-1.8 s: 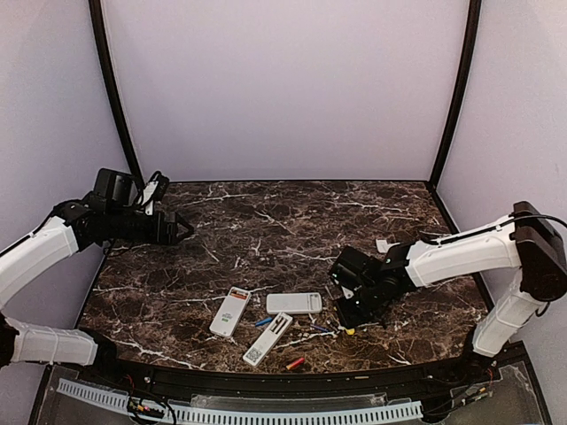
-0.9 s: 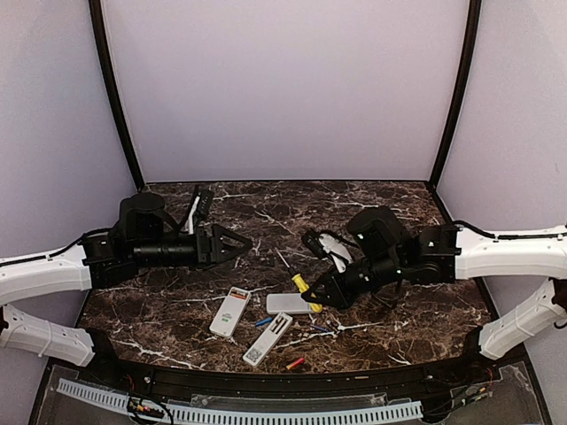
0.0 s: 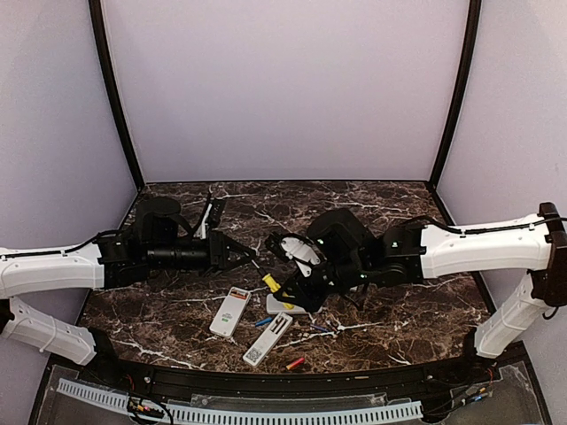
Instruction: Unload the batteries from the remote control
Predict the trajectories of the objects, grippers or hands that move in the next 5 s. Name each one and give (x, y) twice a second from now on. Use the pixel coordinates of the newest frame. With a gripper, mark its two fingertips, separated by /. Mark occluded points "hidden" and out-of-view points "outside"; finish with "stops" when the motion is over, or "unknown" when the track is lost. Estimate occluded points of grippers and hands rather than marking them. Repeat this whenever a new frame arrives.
yellow-handled screwdriver: (274, 286) (272, 279) (274, 256) (275, 242) (274, 237) (276, 236) (286, 230) (295, 228) (300, 233) (304, 238) (313, 243)
robot's left gripper: (253, 256)/(255, 255) (250, 249)/(250, 249) (246, 230)/(247, 229) (242, 213)/(242, 213) (239, 208)/(239, 208) (238, 210)/(238, 210) (227, 229)/(232, 222) (200, 268)/(218, 256) (201, 283)/(223, 272) (213, 281)/(234, 273) (231, 284)/(250, 278)
robot's right gripper: (277, 297)/(280, 293) (269, 302)/(288, 283) (276, 281)/(299, 270) (283, 247)/(294, 246) (279, 246)/(283, 246) (279, 245)/(280, 245) (287, 242)/(289, 242) (301, 235)/(304, 234) (307, 242)/(310, 240) (308, 245)/(311, 244) (324, 242)/(327, 241)

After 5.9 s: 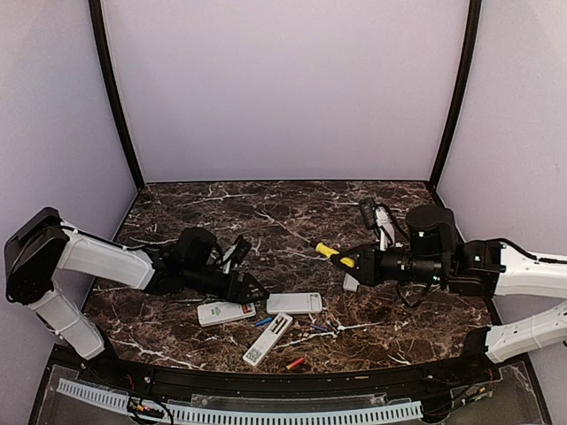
yellow-handled screwdriver: (329, 252) (304, 279) (284, 301) (280, 308) (277, 316) (272, 315) (271, 313) (270, 312) (270, 311) (272, 311) (273, 307)
robot's left gripper: (252, 294)/(268, 295) (210, 291)/(233, 286) (192, 308)/(213, 301) (195, 315)/(211, 309) (197, 316)/(211, 312) (199, 317)/(210, 314) (201, 316)/(209, 313) stops
robot's right gripper: (334, 258)/(338, 257) (313, 290)/(317, 288) (292, 307)/(296, 304) (287, 313)/(291, 311) (284, 321)/(288, 319) (278, 319)/(282, 318) (277, 318)/(282, 316) (276, 315)/(281, 313) (274, 314)/(279, 313) (277, 315)/(281, 315) (269, 315)/(272, 315)

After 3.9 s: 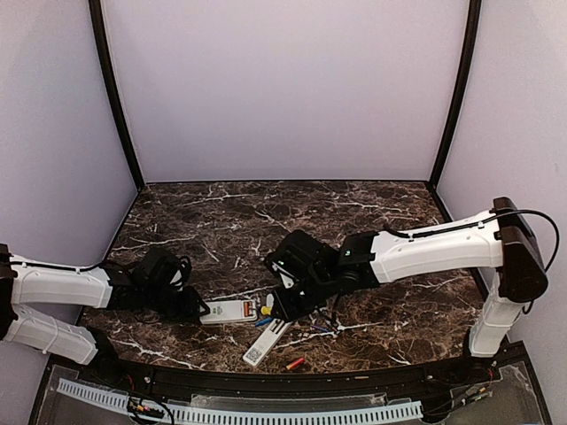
yellow-handled screwdriver: (270, 311) (272, 311) (273, 309) (271, 294) (280, 293) (280, 303) (273, 315) (272, 317) (270, 321) stops
robot's left gripper: (201, 314)/(209, 311) (201, 313)/(209, 311) (202, 313)/(210, 311) (203, 306)/(212, 305) (211, 282)/(224, 280) (193, 304)/(210, 296) (199, 312)/(216, 302) (208, 310)/(221, 303) (213, 311)/(220, 307) stops
robot's right gripper: (274, 314)/(279, 313) (276, 315)/(280, 315) (274, 314)/(277, 315) (274, 300)/(277, 300) (287, 297)/(291, 296) (285, 305)/(289, 303) (280, 316)/(284, 314) (278, 323)/(282, 321) (274, 327)/(278, 325) stops

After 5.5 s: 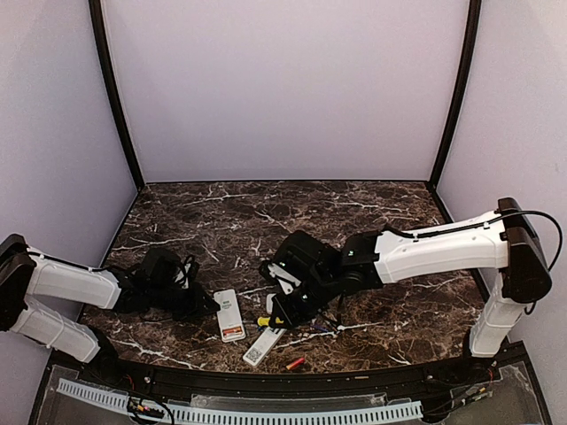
yellow-handled screwdriver: (267, 321) (266, 326) (264, 326) (263, 327) (262, 327) (261, 328) (262, 329) (260, 330) (253, 325) (276, 309) (286, 297)
robot's left gripper: (216, 310)/(219, 308) (213, 312)/(221, 307) (215, 319)/(222, 315) (219, 319)/(223, 316) (219, 317)/(223, 315) (219, 317)/(223, 315) (220, 317)/(223, 315) (220, 317)/(223, 315) (217, 320)/(223, 317) (204, 323)/(221, 315) (207, 326)/(231, 319)
robot's right gripper: (272, 325)/(277, 323) (273, 330)/(277, 327) (271, 329)/(276, 327) (270, 330)/(274, 328) (269, 330)/(273, 327) (266, 331)/(271, 329) (267, 334)/(272, 333) (264, 335)/(269, 336) (261, 328)/(265, 328) (282, 312)/(286, 310) (293, 300)/(297, 298)

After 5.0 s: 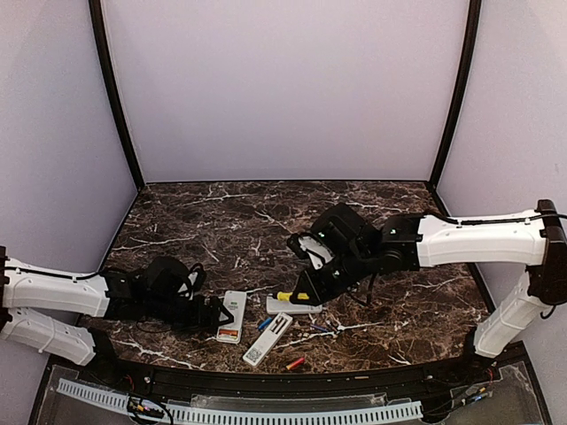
yellow-handled screwdriver: (287, 296) (296, 294) (298, 294) (292, 300) (267, 316) (254, 324) (253, 324) (253, 324) (255, 322) (255, 319) (270, 314)
white remote with orange batteries: (231, 317) (238, 317) (244, 319) (246, 319) stops
robot's left gripper: (207, 325)/(233, 319) (232, 308)/(259, 304) (248, 304)/(271, 306) (224, 296)/(246, 293) (209, 327)/(221, 322) (214, 328)/(221, 325) (218, 328)/(222, 327) (221, 331)/(222, 331) (222, 332)/(223, 332) (224, 329)/(224, 329) (210, 315)/(226, 310)
robot's right gripper: (293, 300)/(298, 298) (302, 297)/(306, 296) (305, 297)/(309, 296) (298, 303)/(302, 301) (263, 325)/(267, 323) (261, 327)/(266, 324) (259, 328)/(263, 325) (258, 329)/(263, 327) (262, 327)/(266, 326) (255, 325)/(259, 325) (278, 317)/(282, 316)

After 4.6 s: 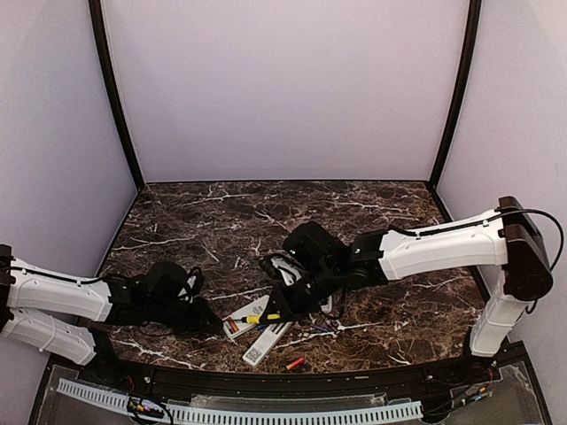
yellow-handled screwdriver: (255, 319) (274, 315) (284, 321) (280, 316) (270, 303) (273, 300) (277, 316) (277, 320) stops
robot's left gripper: (220, 325)/(223, 324) (211, 314)/(229, 309) (225, 312)/(246, 309) (231, 316)/(244, 314) (229, 321)/(242, 317) (224, 315)/(236, 310) (228, 314)/(234, 311) stops
robot's right gripper: (263, 322)/(267, 321) (281, 318)/(285, 317) (290, 325)/(295, 324) (287, 318)/(292, 317) (270, 307)/(275, 306) (280, 303)/(285, 301) (282, 320)/(287, 318) (284, 326)/(288, 324) stops

